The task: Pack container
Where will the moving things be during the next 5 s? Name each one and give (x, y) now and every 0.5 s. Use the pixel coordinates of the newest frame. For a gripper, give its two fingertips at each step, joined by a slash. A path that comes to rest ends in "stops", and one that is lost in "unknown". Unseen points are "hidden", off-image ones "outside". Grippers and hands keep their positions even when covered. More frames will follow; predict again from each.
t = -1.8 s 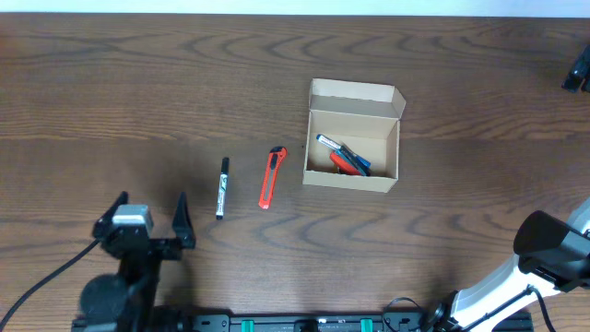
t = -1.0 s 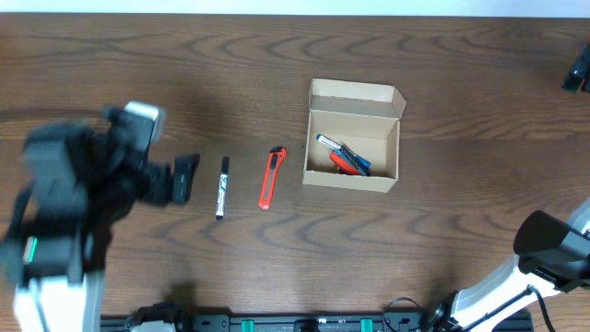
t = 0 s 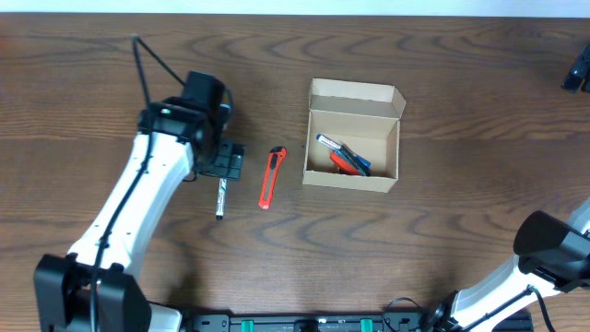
black-capped marker: (222, 188) (222, 188) (222, 188) (222, 188) (222, 188) (223, 188) (227, 184) (251, 160) (314, 121) (343, 130) (348, 135)
robot's left gripper: (188, 159)/(232, 169) (197, 154)/(240, 164) (195, 178)/(235, 187) (201, 172)/(241, 179) (203, 185)/(242, 192) (213, 186)/(234, 189) (223, 187)/(224, 187) (248, 136)/(250, 136) (327, 120)/(329, 121) (345, 125)/(346, 125) (349, 128)/(350, 129)

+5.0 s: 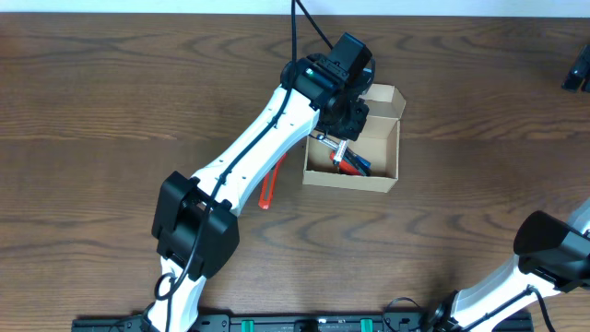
black-capped marker: (348, 135) (346, 143) (344, 148) (333, 152) stops
robot's left gripper: (349, 128)/(350, 129) (345, 142)/(346, 142) (344, 144)/(345, 145) (336, 141)/(352, 149) (279, 97)/(293, 103) (194, 80)/(213, 82) (236, 137)/(249, 139) (238, 175)/(255, 176) (256, 180)/(271, 181) (263, 190)/(278, 192) (252, 191)/(270, 193)

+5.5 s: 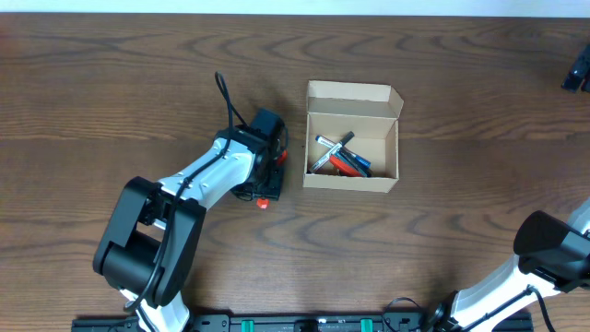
red utility knife: (272, 178) (278, 179) (288, 178) (292, 178) (292, 178) (292, 178) (293, 178) (295, 178) (292, 178) (291, 177) (290, 158)
robot's left gripper: (256, 192)/(274, 195) (262, 188)/(280, 192) (268, 190)/(268, 190) (253, 186)/(280, 191) (261, 182)/(286, 187) (271, 168)/(295, 172) (277, 175)/(300, 179) (288, 177)/(305, 179) (286, 180)/(295, 182) (287, 180)/(290, 181) (281, 175)/(283, 176)

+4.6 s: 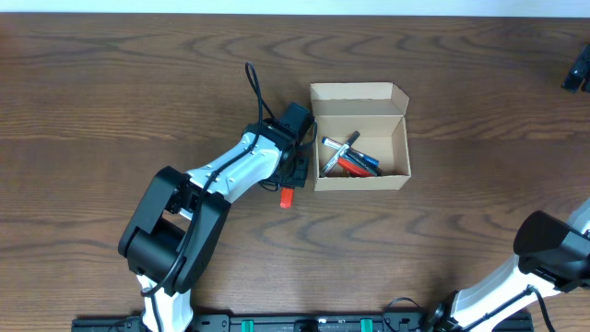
red utility knife: (290, 177) (290, 154) (297, 137) (337, 142) (352, 135) (355, 146) (352, 149) (349, 153) (346, 155) stops
robot's left gripper: (287, 180)/(290, 181) (282, 165)/(284, 165) (290, 139)/(293, 140) (339, 142)/(342, 144) (348, 136)/(351, 137) (351, 147)/(354, 148) (350, 149)/(353, 150) (346, 160)/(348, 161) (338, 157)/(358, 168) (341, 127)/(365, 141) (259, 68)/(295, 78)

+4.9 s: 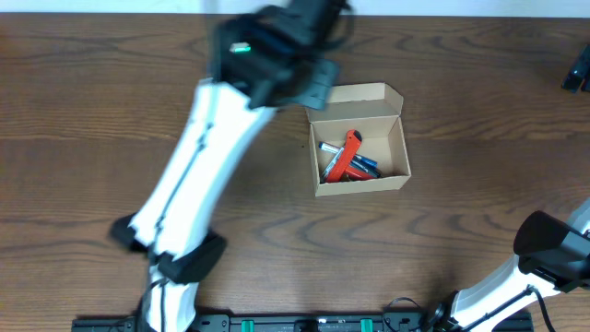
robot's left gripper: (282, 73)/(315, 85) (124, 52)/(174, 48) (192, 67)/(204, 65) (230, 99)/(233, 98) (262, 104)/(262, 103) (289, 117)/(290, 117) (297, 111)/(297, 111) (301, 118)/(302, 117) (297, 106)/(297, 105) (297, 105)/(297, 104) (294, 125)/(294, 125)
robot's right gripper: (572, 80)/outside (565, 60)/outside (510, 60)/(550, 87) (474, 92)/(495, 111) (458, 90)/(458, 90) (403, 99)/(403, 99) (406, 107)/(406, 107) (406, 106)/(406, 106) (402, 105)/(402, 105) (396, 104)/(396, 104) (402, 103)/(402, 103)

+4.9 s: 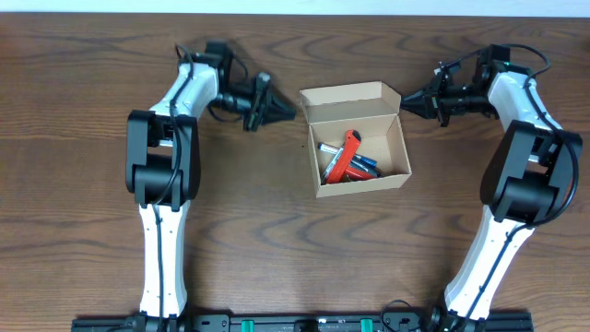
black-capped marker: (337, 158) (337, 158) (337, 158) (337, 155) (334, 141) (331, 133) stops
red utility knife: (345, 156) (345, 156) (344, 156) (345, 155) (353, 148) (357, 144) stops
cardboard box with lid: (356, 139) (356, 139) (355, 135) (353, 127) (348, 109) (344, 98) (343, 96) (344, 94) (339, 113) (338, 118) (338, 118)
blue-capped marker: (347, 154) (347, 154) (347, 154) (345, 151) (340, 137) (336, 128) (336, 128) (336, 128) (341, 131) stops
small red stapler: (357, 172) (357, 172) (357, 172) (355, 170) (348, 156) (343, 147) stops
robot's left gripper: (294, 117)/(295, 117) (297, 122)/(297, 121) (313, 124)/(313, 123) (314, 119)/(315, 118) (327, 85)/(327, 85) (327, 83)/(327, 83) (308, 75)/(308, 75) (305, 75)/(306, 74) (299, 72)/(299, 71) (296, 72)/(297, 71) (279, 75)/(279, 74)
robot's right gripper: (399, 103)/(399, 103) (402, 102)/(402, 102) (396, 100)/(396, 100) (395, 98)/(395, 98) (395, 92)/(395, 92) (395, 92)/(395, 92) (394, 92)/(394, 92) (396, 88)/(396, 88) (397, 82)/(397, 82) (394, 87)/(394, 87) (413, 97)/(413, 97)

